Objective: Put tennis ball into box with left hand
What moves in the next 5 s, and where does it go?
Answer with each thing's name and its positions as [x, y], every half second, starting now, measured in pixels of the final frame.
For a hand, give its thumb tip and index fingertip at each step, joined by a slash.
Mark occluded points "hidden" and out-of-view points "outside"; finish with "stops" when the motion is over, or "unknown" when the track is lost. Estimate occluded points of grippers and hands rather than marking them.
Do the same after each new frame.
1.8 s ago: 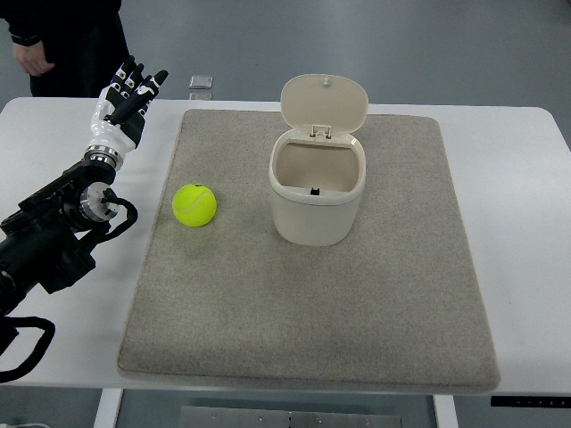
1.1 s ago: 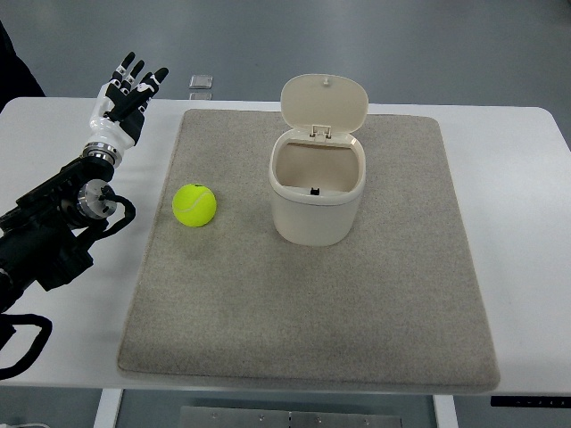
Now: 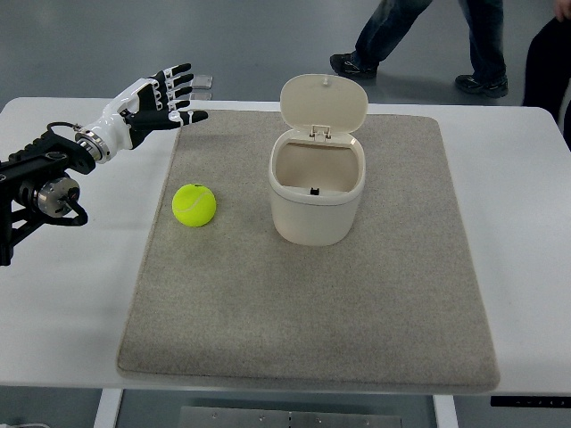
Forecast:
black and white robot hand: [207, 115]/[190, 66] [199, 135]/[199, 69] [201, 178]/[224, 110] [178, 217]/[219, 155] [172, 221]/[219, 163] [166, 225]/[218, 171] [173, 229]/[224, 176] [178, 236]/[228, 185] [181, 236]/[230, 186] [185, 233]/[223, 196] [187, 230]/[217, 202]

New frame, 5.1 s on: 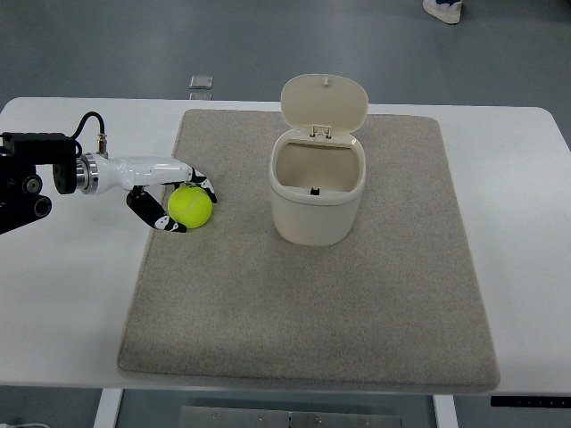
yellow tennis ball: [190, 206] [206, 160] [216, 65] [237, 0] hidden [429, 26] [406, 85] [373, 124] [344, 134] [329, 143] [317, 147]
black and white robot hand: [186, 230]/[216, 202] [209, 184]/[230, 150] [229, 88]/[236, 44] [253, 2]/[252, 0] outside [440, 59]/[451, 0] [413, 116]/[435, 61] [379, 154]/[404, 104] [351, 163]/[374, 116] [335, 169]/[357, 125] [323, 173]/[344, 130]

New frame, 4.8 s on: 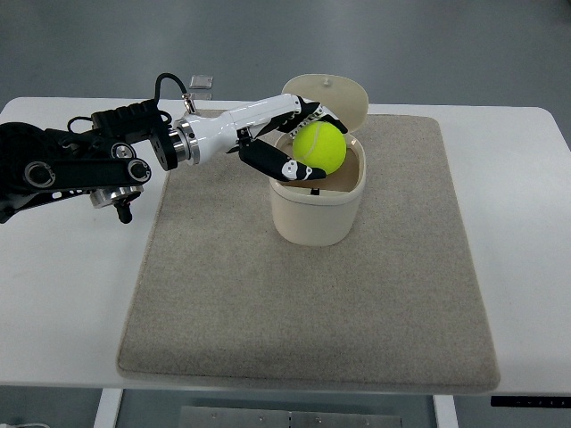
yellow tennis ball: [319, 148] [314, 146] [312, 143] [308, 163] [309, 179] stops
black and white robot hand: [326, 174]/[347, 131] [320, 172]/[340, 129] [319, 169]/[338, 126] [316, 171]/[339, 107] [322, 177]/[348, 104] [356, 156]/[384, 73] outside outside outside outside [95, 13]/[70, 9]

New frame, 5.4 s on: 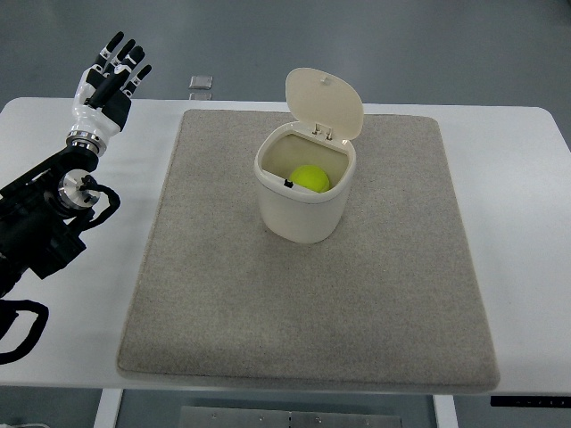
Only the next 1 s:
black and white robot hand: [141, 49]/[121, 33] [154, 58]/[136, 43] [157, 63]/[138, 48]

